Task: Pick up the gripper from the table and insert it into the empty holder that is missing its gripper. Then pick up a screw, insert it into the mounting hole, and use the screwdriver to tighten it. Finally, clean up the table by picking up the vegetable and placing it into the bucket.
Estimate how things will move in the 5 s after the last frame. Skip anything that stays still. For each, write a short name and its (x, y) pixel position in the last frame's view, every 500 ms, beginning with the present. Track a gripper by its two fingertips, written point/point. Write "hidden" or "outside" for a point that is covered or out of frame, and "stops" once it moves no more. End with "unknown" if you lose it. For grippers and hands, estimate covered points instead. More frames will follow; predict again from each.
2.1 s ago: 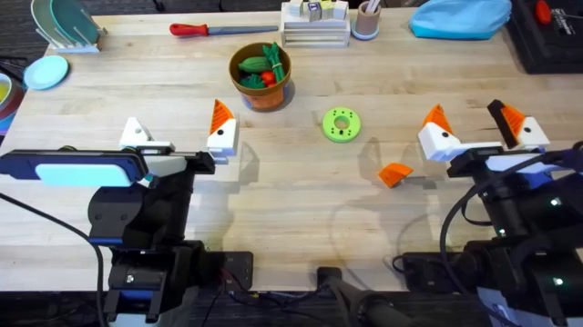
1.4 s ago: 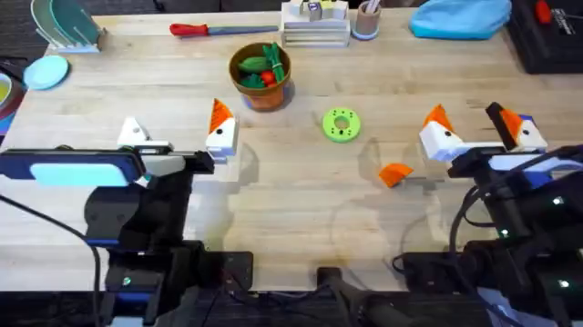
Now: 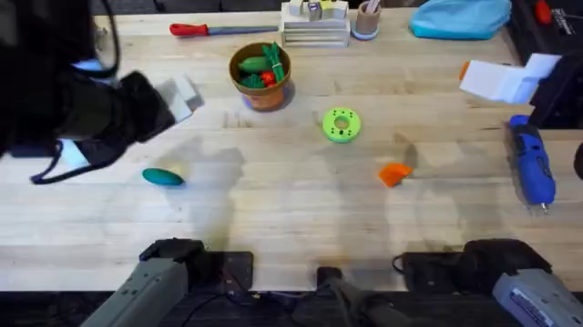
left gripper: (175, 85)/(198, 102) (168, 110)/(194, 125) (209, 54)/(251, 66) (218, 38)/(289, 56) (209, 64)/(295, 96) (209, 88)/(298, 125) (219, 108)/(299, 141) (225, 115)/(299, 147) stops
right gripper: (460, 77)/(474, 76) (460, 78)/(473, 77) (459, 79)/(473, 78) (459, 79)/(473, 78) (459, 79)/(473, 78) (459, 79)/(473, 78) (459, 79)/(473, 78) (459, 79)/(473, 78) (459, 79)/(473, 78) (459, 79)/(473, 78) (436, 110)/(463, 99)

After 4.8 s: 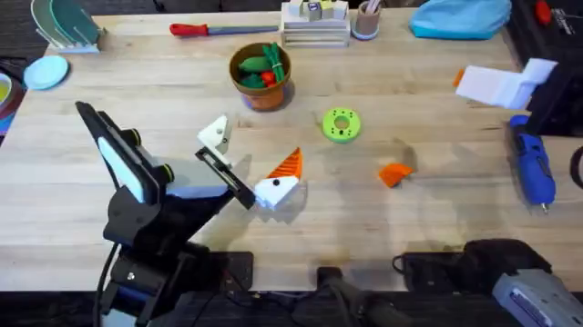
orange gripper finger: (394, 174) (394, 174) (394, 174) (395, 174) (396, 174) (357, 124) (294, 126) (275, 136) (268, 144) (264, 144) (261, 144)
left gripper: (225, 115)/(299, 147) (225, 115)/(299, 147) (225, 115)/(299, 147) (225, 115)/(299, 147) (225, 115)/(299, 147) (225, 115)/(299, 147) (237, 120)/(308, 160) (244, 123)/(312, 169) (250, 126)/(315, 176) stops
right gripper: (454, 84)/(469, 82) (411, 147)/(453, 126) (386, 180)/(431, 152) (381, 178)/(413, 159) (392, 175)/(404, 166) (358, 125)/(365, 121) (302, 126)/(309, 129) (286, 133)/(293, 140) (280, 139)/(287, 147) (272, 137)/(280, 146) (265, 135)/(272, 145)

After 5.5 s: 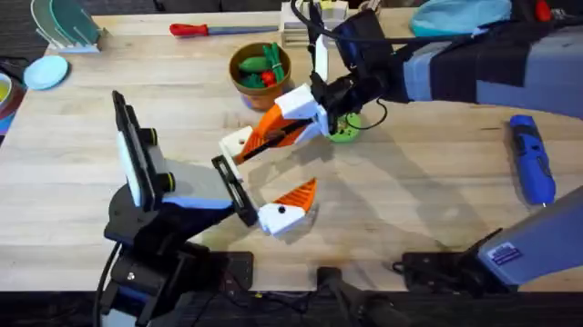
orange gripper finger: (258, 144) (258, 144) (258, 144) (258, 144) (258, 144) (256, 144) (251, 141) (250, 140) (244, 136) (234, 131) (236, 132)
left gripper: (251, 127)/(316, 178) (252, 128)/(317, 179) (252, 128)/(317, 180) (252, 128)/(317, 180) (252, 128)/(317, 180) (251, 127)/(316, 178) (246, 125)/(313, 172) (245, 124)/(312, 169) (238, 122)/(307, 161) (228, 118)/(298, 146) (241, 119)/(300, 148)
right gripper: (258, 133)/(265, 144) (257, 128)/(270, 146) (259, 128)/(272, 146) (265, 132)/(274, 144) (270, 135)/(277, 144) (269, 136)/(275, 142) (264, 132)/(271, 139) (263, 130)/(270, 137) (254, 126)/(262, 133) (238, 122)/(248, 129) (234, 121)/(250, 132)

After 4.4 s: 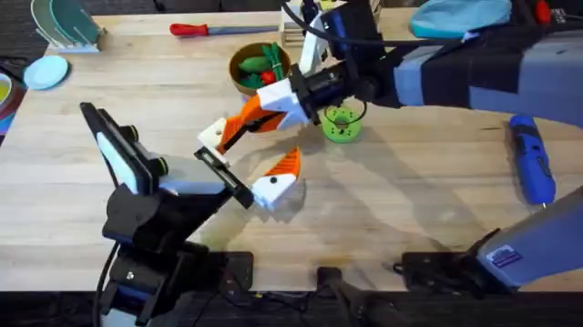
orange gripper finger: (234, 131) (236, 131) (237, 132) (241, 134) (254, 143) (266, 152) (272, 155) stops
left gripper: (225, 118)/(298, 146) (238, 119)/(299, 148) (252, 120)/(301, 149) (265, 123)/(304, 154) (280, 137)/(312, 175) (294, 150)/(319, 196) (300, 156)/(323, 205) stops
right gripper: (239, 122)/(248, 128) (235, 121)/(249, 131) (231, 121)/(251, 135) (235, 120)/(259, 134) (274, 114)/(292, 121) (313, 109)/(326, 107) (329, 113)/(339, 108) (331, 124)/(339, 119) (333, 133)/(340, 127) (335, 128)/(341, 123) (329, 126)/(336, 122)

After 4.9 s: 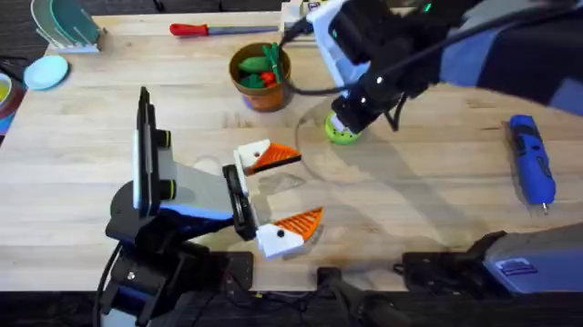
left gripper: (302, 156)/(323, 206) (302, 156)/(323, 206) (302, 156)/(323, 206) (302, 156)/(323, 206) (302, 156)/(323, 206) (302, 156)/(323, 206) (301, 156)/(323, 206) (301, 156)/(323, 205) (300, 156)/(323, 204) (300, 156)/(323, 204) (303, 164)/(317, 191)
right gripper: (336, 124)/(343, 120) (302, 134)/(309, 130) (268, 144)/(275, 140) (254, 149)/(261, 144) (253, 151)/(260, 146) (252, 152)/(260, 148) (251, 154)/(261, 148) (259, 150)/(271, 143) (302, 123)/(319, 116) (344, 95)/(367, 89) (386, 132)/(417, 109)

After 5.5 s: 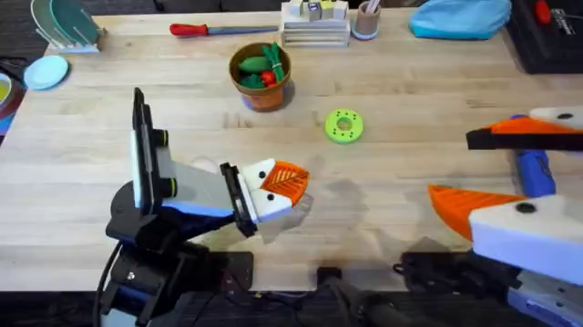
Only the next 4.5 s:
blue electric screwdriver: (533, 163) (533, 163) (533, 163) (533, 163) (533, 163) (533, 163) (532, 163) (526, 163) (521, 163) (516, 163)
left gripper: (308, 173)/(310, 175) (305, 167)/(307, 170) (305, 165)/(306, 168) stops
right gripper: (428, 185)/(467, 140) (425, 154)/(478, 125) (463, 131)/(508, 113) (498, 114)/(538, 107) (519, 126)/(560, 122) (510, 133)/(555, 131) (497, 142)/(544, 140) (496, 143)/(539, 142) (495, 144)/(533, 143) (495, 144)/(528, 144)

